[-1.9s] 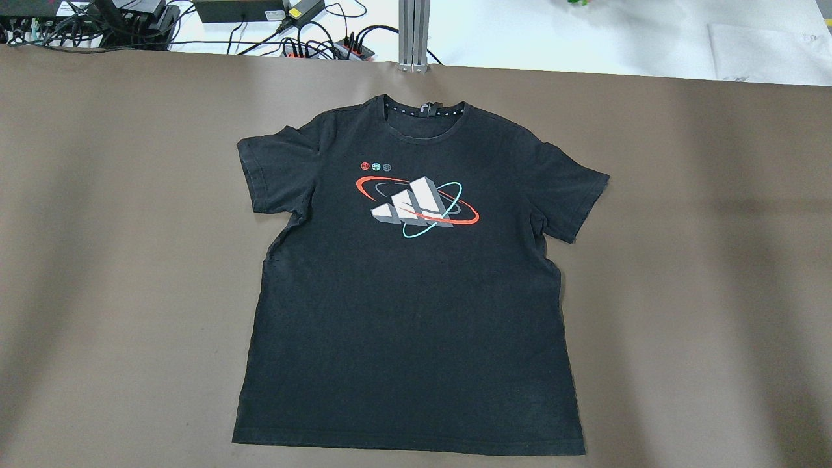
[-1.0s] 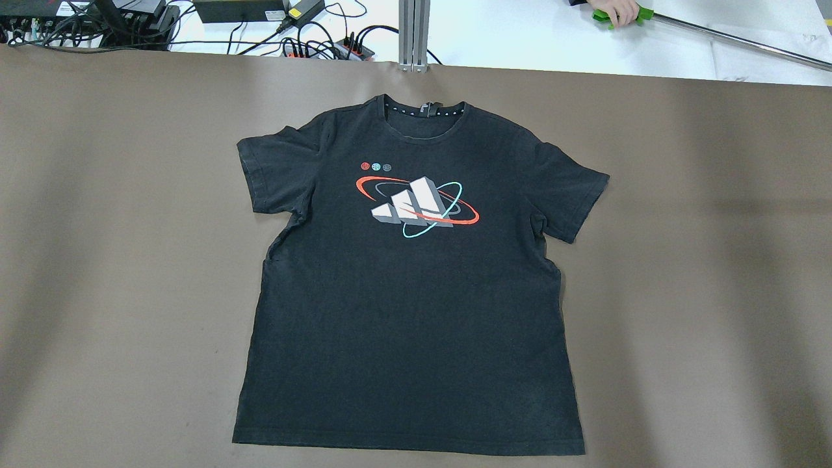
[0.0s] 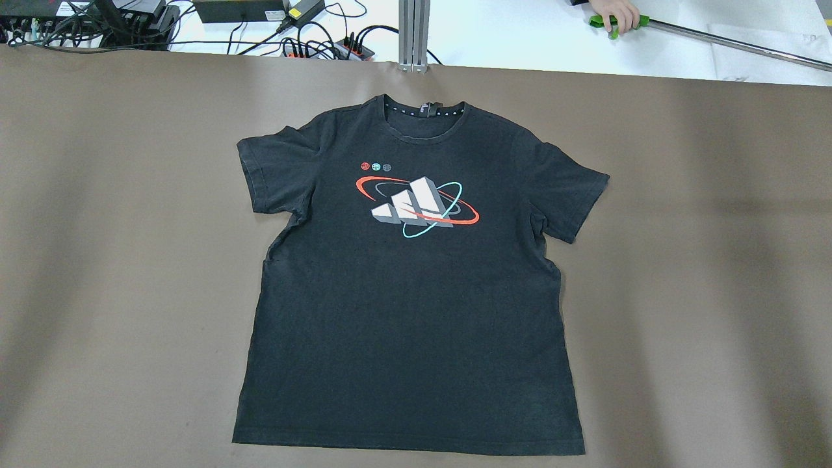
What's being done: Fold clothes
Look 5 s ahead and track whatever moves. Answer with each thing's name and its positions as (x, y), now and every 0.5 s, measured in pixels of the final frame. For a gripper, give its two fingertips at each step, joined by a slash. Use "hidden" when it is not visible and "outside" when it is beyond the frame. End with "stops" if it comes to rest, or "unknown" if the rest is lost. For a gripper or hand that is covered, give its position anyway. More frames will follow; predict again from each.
robot's left gripper: outside outside (21, 64)/(74, 83) (132, 69)/(175, 80) (194, 70)/(234, 76) (209, 70)/(248, 76) stops
robot's right gripper: outside outside (738, 150)/(784, 132) (636, 146)/(676, 137) (583, 160)/(622, 155) (579, 176)/(617, 171) (583, 182)/(617, 177) (593, 183)/(602, 182) (584, 177)/(586, 177) (546, 148)/(549, 148) (509, 139)/(511, 139)

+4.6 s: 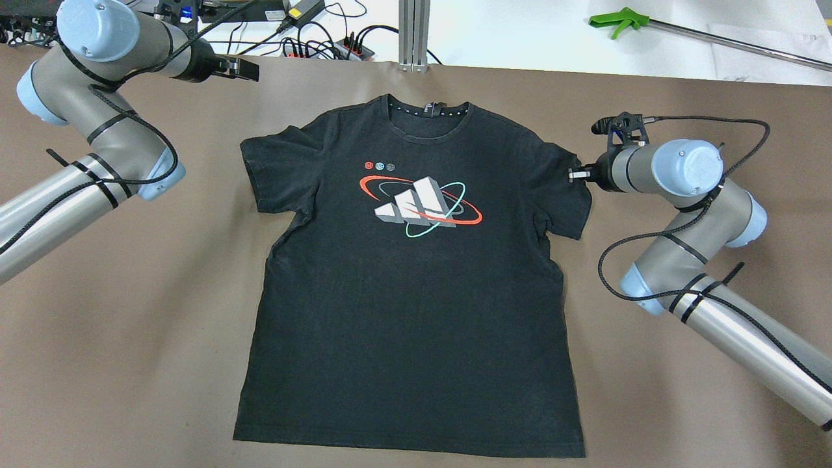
robot's left gripper: (214, 72)/(254, 77) (212, 74)/(251, 79) (215, 74)/(254, 80) (217, 72)/(257, 78) (219, 72)/(258, 78) (231, 104)/(268, 111) (226, 131)/(262, 140) (228, 142)/(263, 151) (233, 146)/(264, 154) (250, 149)/(255, 150) (259, 142)/(260, 142)
robot's right gripper: (535, 141)/(537, 140) (498, 143)/(501, 143) (475, 156)/(477, 155) (464, 158)/(478, 157) (449, 151)/(489, 152) (462, 139)/(503, 142) (472, 144)/(512, 147) stops

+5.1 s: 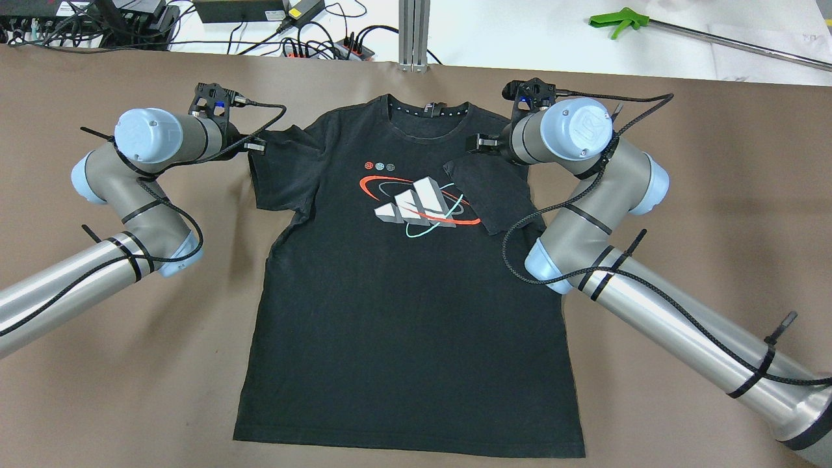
robot's left gripper: (263, 138)/(264, 138) (287, 133)/(289, 133) (349, 156)/(351, 156) (360, 142)/(362, 142) (374, 128)/(376, 128) (370, 124)/(383, 123) (352, 109)/(392, 104) (314, 124)/(356, 115) (258, 175)/(299, 162) (219, 209)/(262, 196) (205, 218)/(249, 205)
robot's right gripper: (475, 146)/(515, 149) (475, 146)/(515, 150) (480, 150)/(520, 152) (484, 149)/(525, 151) (488, 151)/(528, 153) (491, 150)/(531, 153) (485, 152)/(525, 155) (506, 175)/(548, 181) (570, 236)/(612, 243) (587, 341)/(624, 348) (563, 401)/(601, 406)

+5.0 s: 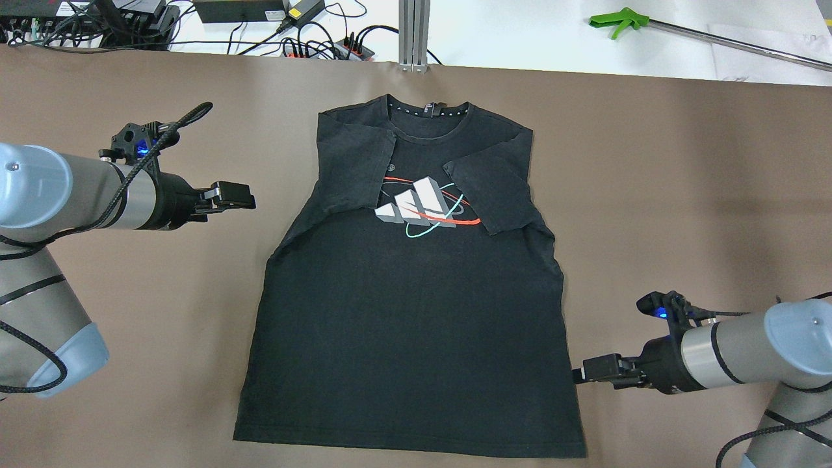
robot's left gripper: (205, 217)/(249, 205) (200, 227)/(244, 216) (200, 226)/(244, 215) (201, 225)/(245, 214) (209, 257)/(253, 245) (223, 350)/(266, 339) (222, 407)/(264, 400) (230, 421)/(272, 416) (236, 420)/(272, 416) (259, 415)/(262, 415) (264, 414)/(266, 414)
robot's right gripper: (563, 401)/(601, 405) (554, 426)/(593, 431) (555, 432)/(582, 435) (563, 437)/(564, 437) (559, 434)/(560, 434) (561, 428)/(562, 428) (561, 424)/(562, 424) (560, 419)/(562, 419) stops

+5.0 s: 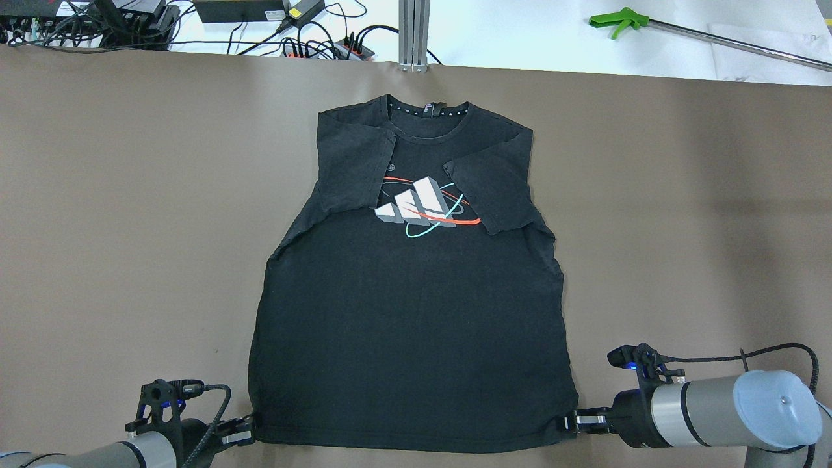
black printed t-shirt: (415, 289) (417, 328) (419, 336) (420, 341) (422, 322) (417, 302) (424, 294) (423, 280) (426, 269) stops
robot's left gripper: (264, 414)/(266, 414) (255, 443)/(256, 443) outside (233, 444)/(234, 444) (253, 342)/(254, 341) (259, 260)/(260, 260) (280, 220)/(281, 219) (262, 199)/(263, 199) (266, 196)/(267, 196) (278, 190)/(279, 190) (271, 189)/(285, 180)
robot's right gripper: (563, 417)/(564, 417) outside outside (603, 403)/(603, 403) (597, 329)/(598, 329) (579, 271)/(580, 272) (578, 221)/(579, 222) (578, 195)/(579, 195) (582, 191)/(583, 191) (562, 179)/(563, 180) (563, 172)/(579, 182)

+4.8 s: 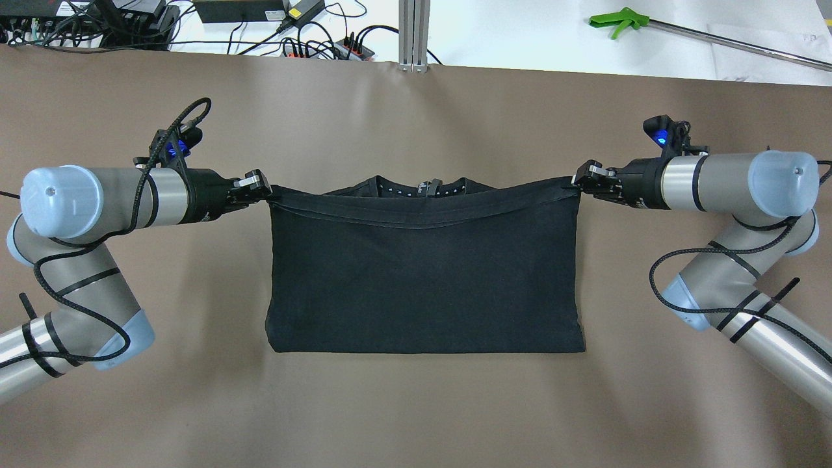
black printed t-shirt: (425, 269) (425, 270) (424, 270) (424, 270) (424, 270) (423, 270) (416, 290) (408, 317) (402, 334) stops
robot's left gripper: (277, 191)/(279, 189) (258, 178)/(283, 162) (250, 173)/(282, 153) (247, 170)/(279, 150) (245, 171)/(276, 151) (246, 170)/(278, 150) (244, 168)/(276, 147) (241, 166)/(272, 146) (236, 169)/(267, 148) (239, 194)/(271, 174) (236, 259)/(271, 243)
robot's right gripper: (562, 178)/(567, 181) (562, 172)/(590, 191) (559, 248)/(591, 266) (560, 306)/(595, 321) (551, 324)/(584, 336) (548, 351)/(550, 351) (518, 402)/(519, 402) outside outside (479, 372)/(518, 378) (495, 318)/(535, 327)

